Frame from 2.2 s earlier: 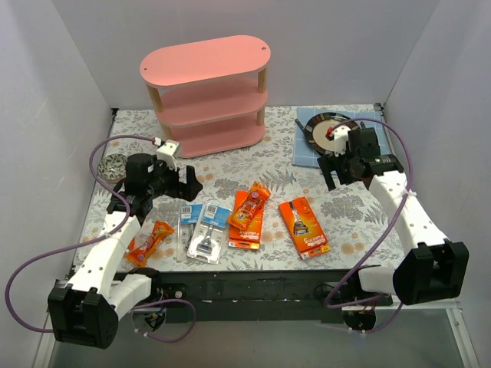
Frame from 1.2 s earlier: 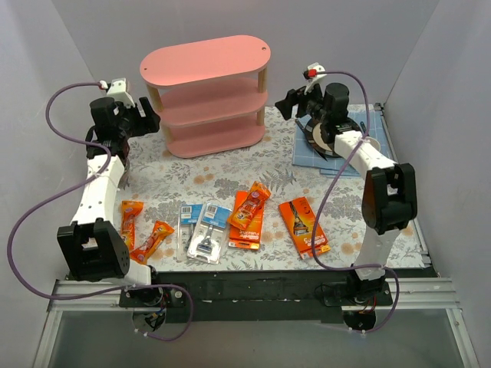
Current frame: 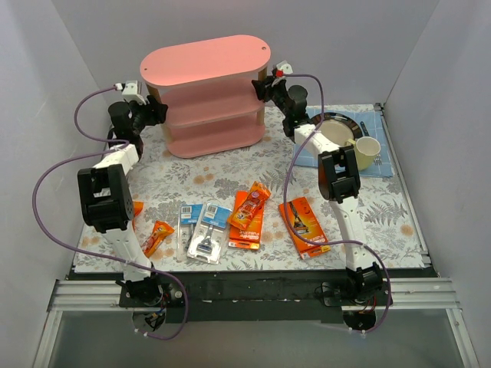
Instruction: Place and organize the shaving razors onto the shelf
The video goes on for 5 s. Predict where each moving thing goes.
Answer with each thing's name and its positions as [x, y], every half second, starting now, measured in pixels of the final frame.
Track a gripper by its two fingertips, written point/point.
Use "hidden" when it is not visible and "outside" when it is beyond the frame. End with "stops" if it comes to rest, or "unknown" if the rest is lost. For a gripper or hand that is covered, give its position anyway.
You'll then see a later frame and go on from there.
pink three-tier shelf: [208, 96] [215, 100] [224, 109] [227, 113] [227, 113] [224, 111] stops
robot's left gripper: [156, 105]/[168, 105] [162, 107]/[172, 108] [168, 120]/[183, 121] [159, 136]/[184, 136] [180, 161]/[182, 161] [182, 159]/[183, 160] [181, 167]/[191, 167] [208, 199]/[217, 201] [210, 204]/[218, 208] [212, 202]/[221, 207] [253, 204]/[262, 211]
robot's right gripper: [253, 81]/[259, 77] [261, 89]/[267, 85] [269, 98]/[279, 92] [283, 111]/[301, 100] [287, 127]/[287, 127] [280, 124]/[280, 124] [278, 131]/[283, 129] [266, 176]/[273, 169] [254, 181]/[261, 175] [267, 185]/[276, 180] [309, 196]/[323, 194]

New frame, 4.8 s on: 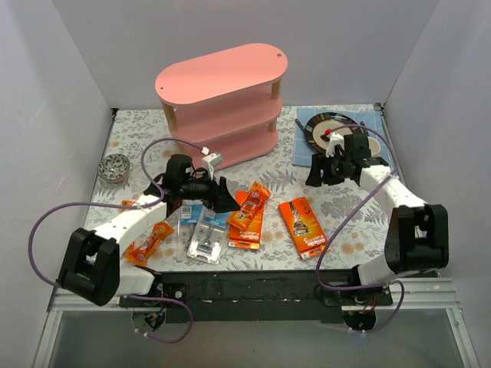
orange razor box: [304, 228] [305, 227] [307, 221] [303, 199] [300, 197] [298, 196] [292, 193] [289, 195] [287, 193] [280, 173] [269, 156]
robot's left gripper: [232, 201]/[241, 207] [282, 223]/[293, 227] [290, 221]/[299, 221] [281, 197]/[291, 197] [275, 212]/[284, 215] [278, 212]/[289, 215] [279, 218]/[291, 216] [281, 217]/[291, 209] [284, 212]/[288, 208] [278, 195]/[282, 192] [264, 184]/[277, 177]
robot's right gripper: [305, 183]/[319, 180] [311, 206]/[325, 206] [311, 208]/[315, 208] [303, 182]/[310, 183] [320, 211]/[329, 215] [317, 211]/[319, 213] [312, 205]/[312, 205] [309, 207]/[309, 207] [307, 208]/[307, 208] [301, 189]/[301, 189] [291, 164]/[291, 164]

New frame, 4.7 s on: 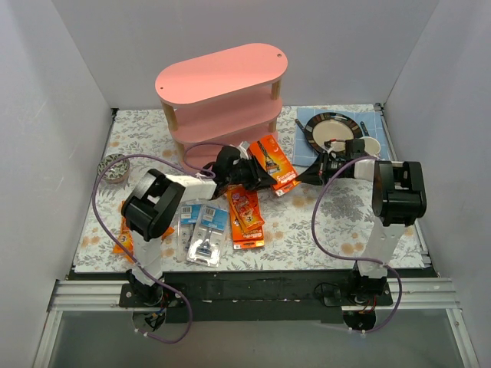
orange razor box: [275, 164] [265, 149] [261, 142] [259, 137] stops
orange razor box: [246, 220] [246, 222] [246, 230] stops
orange razor bag: [245, 207] [245, 212] [245, 218] [245, 222] [245, 222] [245, 222] [245, 222] [243, 221] [287, 203] [322, 194] [329, 193]
robot's left gripper: [273, 185]/[277, 183] [260, 189]/[275, 181] [248, 207]/[263, 206] [247, 211]/[261, 212] [247, 211]/[260, 212] [246, 203]/[258, 209] [209, 196]/[225, 206] [179, 191]/[199, 191] [178, 186]/[193, 182] [216, 215]/[225, 213] [217, 234]/[224, 231]
robot's right gripper: [296, 178]/[296, 178] [286, 160]/[286, 160] [282, 151]/[282, 151] [277, 148]/[277, 148] [274, 146]/[274, 146] [276, 149]/[279, 154] [262, 195]/[268, 189] [250, 224]/[252, 213] [278, 203]/[278, 203] [289, 201]/[299, 192] [286, 200]/[296, 193]

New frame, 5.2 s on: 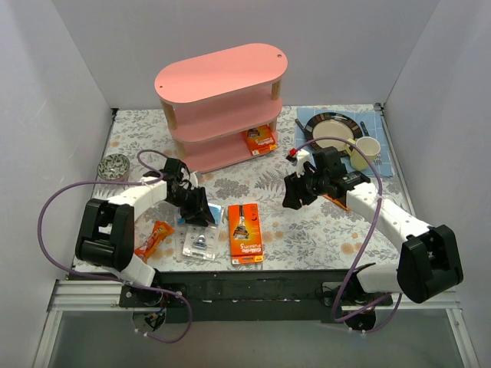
orange razor box: [245, 234] [245, 234] [245, 234] [249, 229] [251, 216] [256, 208] [255, 209] [255, 209] [250, 206] [243, 204] [238, 200]
clear and blue razor blister pack: [203, 232] [179, 217] stops
clear and blue razor blister pack: [190, 232] [166, 229] stops
orange razor bag: [150, 243] [140, 247] stops
robot's left gripper: [207, 225]/[214, 222] [187, 209]/[196, 206] [224, 231]/[236, 226] [231, 238]/[241, 232] [234, 215]/[248, 209] [239, 244]/[250, 236] [244, 239]/[253, 233] [247, 239]/[252, 234] [250, 234]/[250, 233] [246, 231]/[247, 230] [243, 228]/[243, 227]
robot's right gripper: [283, 204]/[292, 197] [278, 203]/[288, 196] [267, 220]/[276, 219] [260, 226]/[269, 227] [261, 204]/[261, 204] [272, 207]/[274, 208] [272, 210]/[275, 210] [271, 209]/[274, 210] [265, 210]/[274, 213] [258, 210]/[268, 218] [250, 210]/[255, 214]

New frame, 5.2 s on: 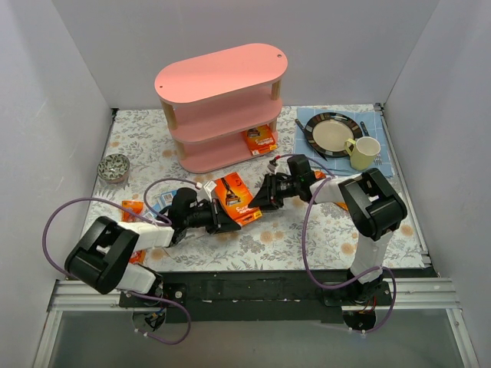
orange razor box: [236, 199] [221, 184] [209, 174] [204, 172] [203, 170] [206, 169] [201, 157] [200, 152] stops
robot's left gripper: [240, 227]/[241, 227] [224, 210]/[225, 210] [210, 201]/[211, 200] [204, 197]/[205, 196] [203, 195]/[204, 194] [205, 192]/[206, 191] [198, 180]/[199, 179] [196, 177]/[197, 175] [195, 172]/[196, 169] [187, 182]/[191, 172] [170, 192]/[181, 182]
robot's right gripper: [248, 206]/[251, 208] [234, 189]/[236, 191] [222, 182]/[225, 183] [225, 176]/[233, 180] [236, 176]/[244, 181] [236, 176]/[244, 180] [239, 176]/[247, 180] [241, 175]/[249, 179] [242, 175]/[250, 179] [254, 172]/[262, 173] [304, 183]/[316, 177]

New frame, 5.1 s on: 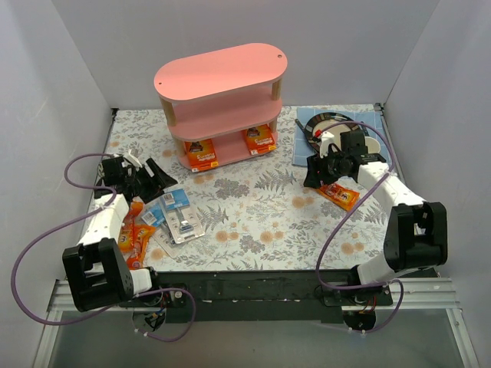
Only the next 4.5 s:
clear and blue razor blister pack: [182, 215] [182, 215] [183, 215] [188, 215] [191, 216] [195, 216] stops
robot's left gripper: [164, 192]/[176, 181] [153, 194]/[168, 183] [155, 197]/[170, 187] [169, 196]/[174, 192] [175, 199]/[180, 195] [174, 204]/[181, 195] [177, 201]/[180, 196] [176, 206]/[180, 201] [177, 212]/[181, 206] [177, 212]/[182, 206]
robot's right gripper: [304, 184]/[315, 178] [298, 182]/[309, 177] [298, 183]/[309, 178] [297, 181]/[308, 177] [295, 182]/[306, 177] [252, 207]/[261, 202] [226, 227]/[235, 228] [213, 222]/[223, 224] [211, 225]/[219, 228] [217, 230]/[218, 230]

